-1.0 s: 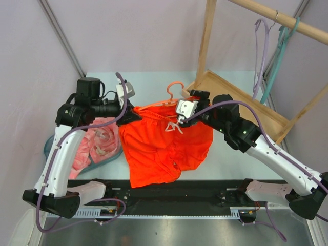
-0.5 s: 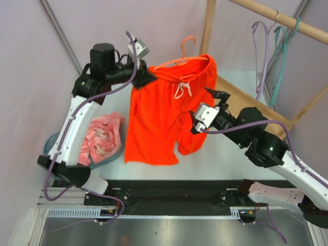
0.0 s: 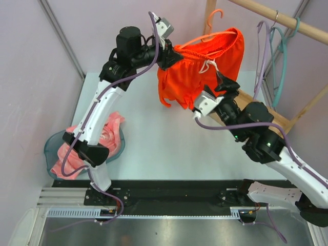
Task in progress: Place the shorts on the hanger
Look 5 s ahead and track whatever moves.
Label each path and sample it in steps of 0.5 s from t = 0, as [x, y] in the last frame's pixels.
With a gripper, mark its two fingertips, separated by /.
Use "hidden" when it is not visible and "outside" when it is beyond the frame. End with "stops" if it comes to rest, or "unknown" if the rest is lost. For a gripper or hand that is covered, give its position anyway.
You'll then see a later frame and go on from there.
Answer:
orange shorts: [199, 70] [184, 91] [186, 96] [186, 97] [189, 93] [200, 80] [207, 65] [204, 62] [206, 61] [210, 66] [211, 71]
orange hanger: [207, 35] [196, 54] [196, 61] [196, 64] [203, 58] [220, 36] [227, 14] [225, 13] [223, 14] [226, 19] [229, 22]
teal hanger: [280, 64] [280, 63] [281, 63] [280, 63] [278, 62] [276, 60] [274, 59] [274, 58] [273, 59] [276, 60] [279, 62]
robot's left gripper: [181, 53]/[183, 55] [170, 73]/[172, 76] [168, 81]/[170, 84] [168, 83]/[170, 86] [167, 80]/[171, 85] [155, 68]/[167, 85] [151, 71]/[163, 88] [148, 72]/[161, 89] [145, 73]/[158, 89] [144, 74]/[156, 89] [144, 79]/[156, 91]
robot's right gripper: [205, 84]/[216, 71] [195, 65]/[201, 56] [186, 70]/[189, 63] [184, 68]/[185, 65] [184, 62]/[184, 62] [211, 37]/[211, 37] [216, 8]/[216, 8] [218, 12]/[218, 12] [214, 12]/[215, 9] [214, 22]/[221, 9] [220, 28]/[227, 14]

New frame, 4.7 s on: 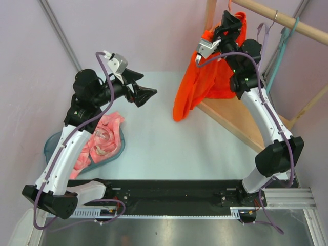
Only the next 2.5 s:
robot's left gripper: [144, 76]/[157, 90] [144, 81]/[157, 93] [144, 84]/[157, 95] [144, 84]/[156, 95] [129, 79]/[142, 84] [114, 118]/[130, 124]
robot's right gripper: [216, 25]/[223, 11] [221, 29]/[229, 14] [228, 27]/[236, 12] [229, 30]/[242, 13] [219, 59]/[239, 36] [208, 127]/[222, 109]

